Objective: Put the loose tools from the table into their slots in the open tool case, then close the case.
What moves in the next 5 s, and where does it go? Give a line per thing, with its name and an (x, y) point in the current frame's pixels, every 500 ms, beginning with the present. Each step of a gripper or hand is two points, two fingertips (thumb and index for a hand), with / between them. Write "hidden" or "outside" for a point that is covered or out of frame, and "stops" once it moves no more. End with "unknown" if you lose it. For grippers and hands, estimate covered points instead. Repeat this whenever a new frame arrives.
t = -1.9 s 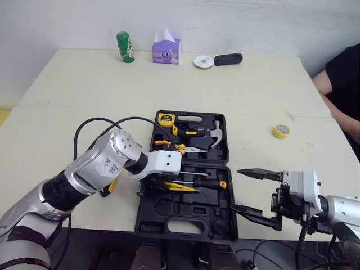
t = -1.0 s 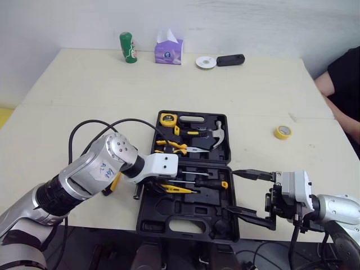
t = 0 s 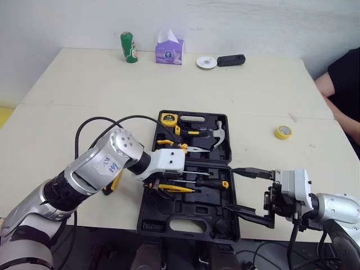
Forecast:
left gripper: (174, 175)/(173, 198) (184, 161)/(181, 187) (178, 177)/(177, 185) (175, 184)/(174, 188) (176, 185)/(175, 188) (140, 175)/(145, 180) (94, 162)/(108, 171) (49, 149)/(71, 161) outside outside outside
right gripper: (231, 170)/(224, 206) (231, 170)/(225, 205) (231, 169)/(226, 205) (232, 168)/(226, 204) (232, 169)/(227, 204) (266, 166)/(258, 197) (309, 162)/(297, 189) (351, 158)/(335, 180) outside outside outside

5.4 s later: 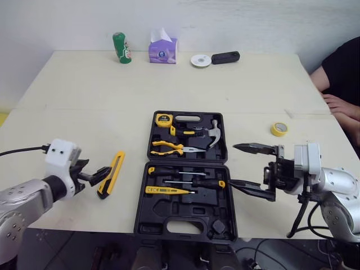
yellow utility knife: (114, 174) (114, 174) (119, 171) (120, 164) (131, 158) (173, 185) (187, 202) (187, 205) (186, 207) stops
left gripper: (89, 160)/(111, 168) (103, 172)/(124, 176) (113, 169)/(131, 172) (116, 161)/(129, 166) (130, 152)/(138, 163) (175, 177)/(176, 194) (189, 194)/(188, 210) (188, 198)/(188, 214) (186, 198)/(185, 220) (188, 195)/(187, 219) (193, 196)/(193, 204)
right gripper: (233, 146)/(227, 182) (221, 150)/(215, 187) (222, 150)/(217, 188) (224, 153)/(220, 190) (228, 159)/(225, 195) (243, 171)/(239, 209) (251, 188)/(249, 228) (250, 187)/(247, 225) (249, 181)/(245, 220) (248, 179)/(243, 216) (249, 177)/(243, 212)
human hand: (332, 96)/(322, 96) (336, 101)/(327, 100) (344, 105)/(336, 103) (341, 103)/(333, 102) (338, 101)/(330, 100) (337, 101)/(329, 100) (338, 102)/(330, 101) (338, 100)/(328, 98) outside outside outside

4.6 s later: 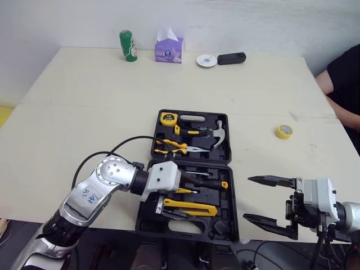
left gripper: (188, 194)/(188, 219) (195, 196)/(194, 200) (192, 206)/(190, 209) (193, 207)/(192, 210) (174, 195)/(175, 201) (89, 149)/(107, 166) (15, 167)/(43, 168) (54, 137)/(79, 142) (118, 112)/(136, 132) (149, 112)/(164, 135) (162, 117)/(175, 143)
right gripper: (247, 178)/(243, 215) (249, 177)/(244, 211) (251, 176)/(244, 210) (251, 179)/(244, 213) (273, 174)/(260, 202) (358, 175)/(328, 187) outside (359, 146)/(347, 161) (319, 126)/(303, 145) (289, 118)/(279, 138) (281, 121)/(276, 142)

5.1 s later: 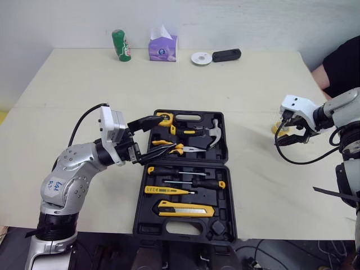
yellow tape roll: (278, 130) (278, 130) (278, 131) (271, 143) (247, 178) (223, 213) (215, 227) (220, 224) (221, 226) stops
left gripper: (164, 118)/(177, 144) (168, 117)/(180, 145) (168, 118)/(180, 146) (169, 128)/(179, 156) (170, 148)/(174, 181) (170, 168)/(168, 206) (172, 176)/(168, 213) (169, 172)/(169, 208) stops
right gripper: (281, 122)/(276, 143) (277, 122)/(270, 143) (273, 126)/(266, 145) (268, 140)/(264, 149) (246, 177)/(244, 188) (224, 213)/(224, 226) (217, 228)/(220, 237) (219, 222)/(223, 234) stops

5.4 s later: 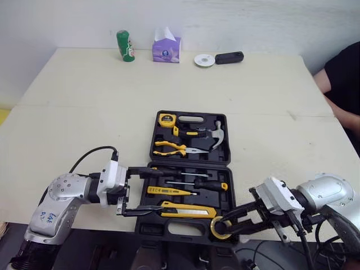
yellow voltage tester pen: (171, 192) (171, 192) (171, 192) (171, 192) (171, 192) (171, 192) (172, 190) (177, 180) (178, 176) stops
yellow utility knife: (186, 210) (186, 210) (186, 210) (186, 210) (186, 210) (186, 210) (187, 208) (192, 197) (193, 192) stops
yellow tape roll: (222, 228) (222, 229) (222, 229) (222, 229) (222, 229) (222, 229) (223, 227) (227, 214) (227, 208) stops
black plastic tool case: (190, 177) (190, 177) (190, 177) (190, 177) (190, 177) (190, 177) (190, 176) (195, 170) (196, 166) stops
left gripper: (164, 173)/(164, 208) (166, 177)/(164, 213) (167, 180)/(163, 217) (161, 168)/(161, 203) (140, 145)/(144, 160) (148, 159)/(148, 162) (153, 158)/(152, 163) (158, 152)/(156, 157) (152, 144)/(154, 150) (132, 125)/(144, 134) (159, 128)/(158, 133)
right gripper: (217, 222)/(222, 232) (216, 224)/(218, 232) (215, 227)/(213, 232) (213, 224)/(213, 228) (241, 177)/(241, 180) (240, 173)/(240, 176) (229, 165)/(231, 169) (231, 156)/(233, 161) (237, 150)/(236, 156) (249, 135)/(238, 144) (223, 128)/(223, 133)

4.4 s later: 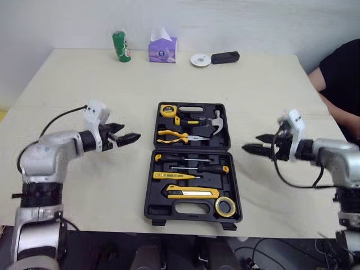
yellow voltage tester pen: (175, 176) (177, 175) (177, 175) (177, 175) (178, 174) (177, 171) (174, 161) (173, 155) (173, 150) hidden hidden
yellow utility knife: (190, 192) (192, 192) (192, 192) (192, 192) (193, 191) (191, 187) (187, 177) (185, 170) (185, 165) (182, 165) (179, 168)
yellow tape roll: (225, 206) (227, 208) (227, 207) (227, 206) (227, 206) (225, 202) (219, 193) (216, 186) (216, 180) (212, 181) (206, 186)
black plastic tool case: (193, 166) (195, 165) (195, 165) (195, 165) (195, 164) (195, 159) (192, 146) (192, 138) (193, 134) (188, 145) (180, 163)
left gripper: (125, 125)/(141, 135) (159, 128)/(158, 132) (162, 129)/(160, 134) (164, 130)/(161, 135) (166, 131)/(162, 135) (165, 127)/(162, 132) (164, 118)/(161, 123) (160, 113)/(159, 118) (155, 110)/(157, 115) (143, 117)/(149, 124) (123, 125)/(135, 138)
right gripper: (255, 137)/(242, 147) (223, 127)/(223, 132) (222, 130)/(222, 134) (223, 132)/(224, 136) (226, 132)/(228, 136) (227, 127)/(228, 133) (227, 124)/(228, 128) (230, 121)/(229, 126) (234, 120)/(231, 125) (237, 130)/(231, 138) (242, 147)/(232, 162)

